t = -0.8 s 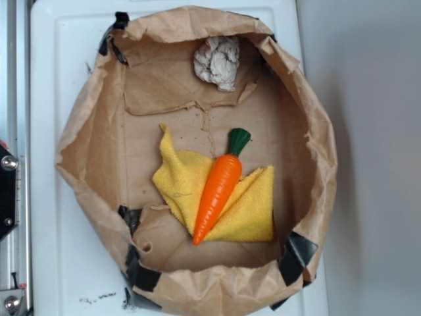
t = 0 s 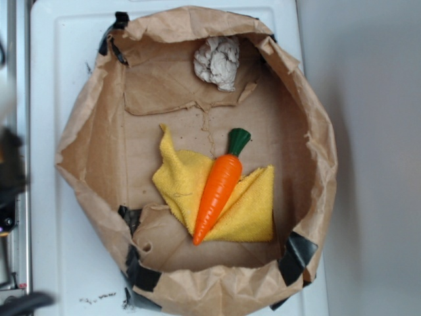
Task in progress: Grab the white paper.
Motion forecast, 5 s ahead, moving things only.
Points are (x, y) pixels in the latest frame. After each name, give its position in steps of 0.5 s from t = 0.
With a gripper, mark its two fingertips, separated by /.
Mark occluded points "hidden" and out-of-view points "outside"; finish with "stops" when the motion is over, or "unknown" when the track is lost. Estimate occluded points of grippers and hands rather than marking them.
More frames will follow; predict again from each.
black robot gripper: outside outside outside (150, 196)/(183, 176) (201, 174)/(227, 153) (252, 152)/(271, 131) (243, 143)/(259, 120) (219, 138)/(233, 112) (207, 135)/(219, 108) (232, 130)/(243, 102) (266, 116)/(278, 88)

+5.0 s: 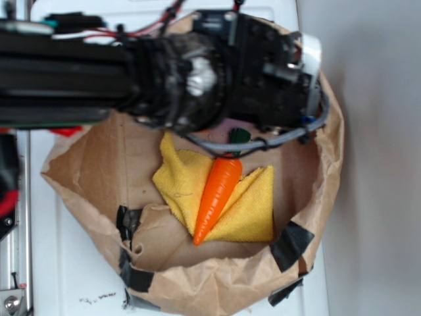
black robot gripper: (266, 116)/(278, 88) (262, 128)/(275, 99) (258, 140)/(272, 111) (259, 110)/(270, 81) (258, 102)/(268, 74) (261, 126)/(273, 99) (255, 116)/(267, 87) (239, 93)/(250, 63) (234, 89)/(246, 54) (233, 86)/(245, 54) (232, 114)/(244, 87)

